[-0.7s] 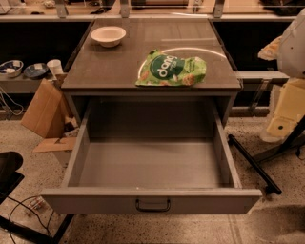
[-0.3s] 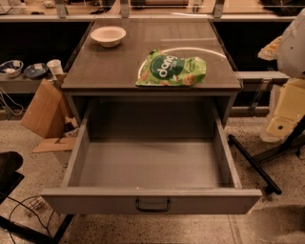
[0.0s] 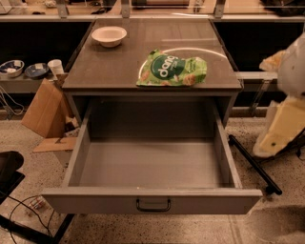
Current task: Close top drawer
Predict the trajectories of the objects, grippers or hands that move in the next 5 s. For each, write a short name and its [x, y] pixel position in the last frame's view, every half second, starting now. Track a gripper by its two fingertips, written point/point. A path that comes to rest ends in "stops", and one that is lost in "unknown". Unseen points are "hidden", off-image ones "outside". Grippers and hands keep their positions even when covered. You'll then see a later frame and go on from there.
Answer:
gray drawer with black handle: [152, 154] [152, 154] [152, 154] [152, 154] [152, 153] [152, 150] [152, 146] [152, 141] [152, 133] [152, 121] [152, 122]
robot gripper with yellow fingers: [262, 66]/[259, 152] [233, 112]/[228, 182] [211, 164]/[208, 205] [198, 211]/[198, 225] [197, 215]/[197, 228] [196, 207]/[195, 220] [196, 200]/[194, 213] [195, 192]/[192, 206] [192, 182]/[189, 197] [187, 160]/[184, 174] [185, 160]/[181, 173]

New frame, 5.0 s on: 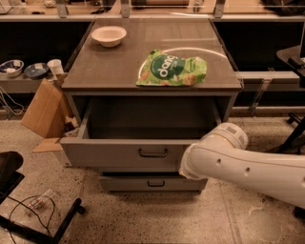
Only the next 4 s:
gray drawer with black handle: [152, 122] [152, 117] [151, 112] [152, 107] [152, 102] stops
robot gripper with yellow fingers: [185, 160]/[181, 173] [182, 152]/[179, 165] [180, 145]/[177, 157] [177, 135]/[174, 146] [175, 125]/[173, 135] [173, 123]/[172, 133] [176, 126]/[174, 138] [187, 133]/[186, 145] [210, 139]/[211, 150]

